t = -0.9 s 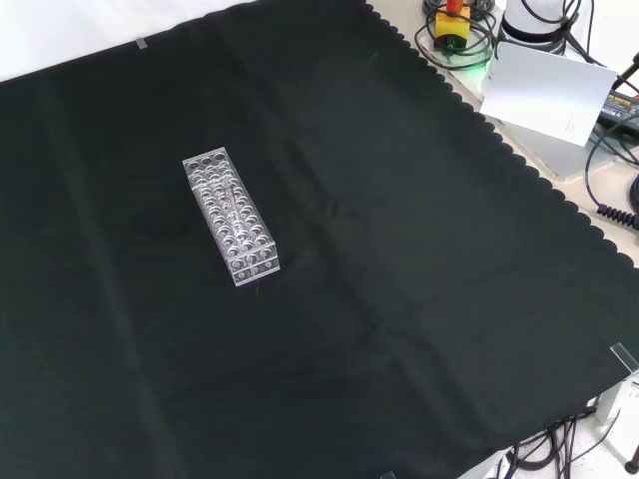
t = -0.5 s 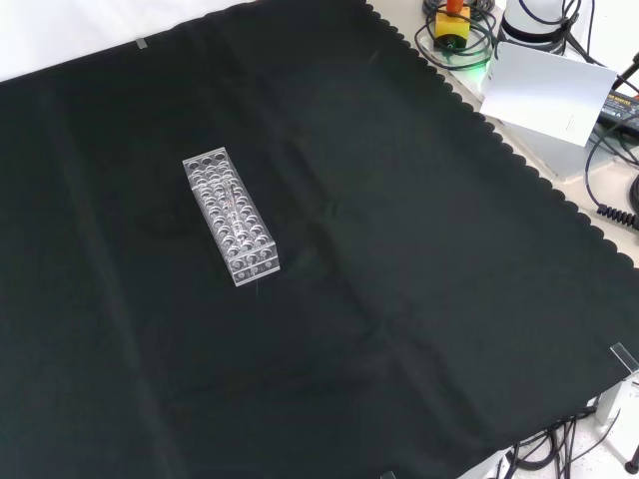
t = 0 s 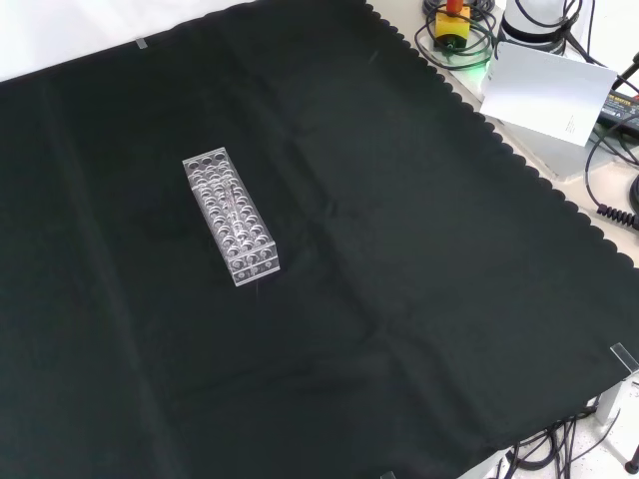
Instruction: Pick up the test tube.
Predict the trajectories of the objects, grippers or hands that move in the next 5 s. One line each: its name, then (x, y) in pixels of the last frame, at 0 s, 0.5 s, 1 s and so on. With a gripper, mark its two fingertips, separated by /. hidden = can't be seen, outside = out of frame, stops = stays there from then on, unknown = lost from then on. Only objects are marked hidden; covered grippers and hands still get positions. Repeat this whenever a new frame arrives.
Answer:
robot gripper: outside outside (204, 13)/(293, 33) (171, 54)/(258, 65) (146, 101)/(231, 103) (149, 147)/(226, 141) (173, 172)/(240, 163) (196, 194)/(253, 182) (208, 201)/(263, 188) (211, 203)/(265, 192) (216, 202)/(262, 195)

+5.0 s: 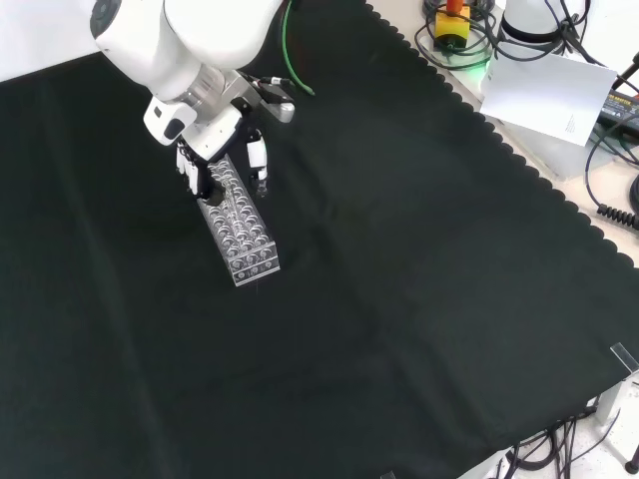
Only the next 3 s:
clear test tube: (232, 205) (232, 205) (230, 208) (228, 206) (224, 199) (220, 191) (218, 186)
robot gripper: (216, 202)/(262, 195) (217, 201)/(242, 198) (214, 205)/(234, 199) (212, 202)/(231, 197) (207, 190)/(227, 187) (202, 177)/(222, 174) (199, 170)/(219, 167)

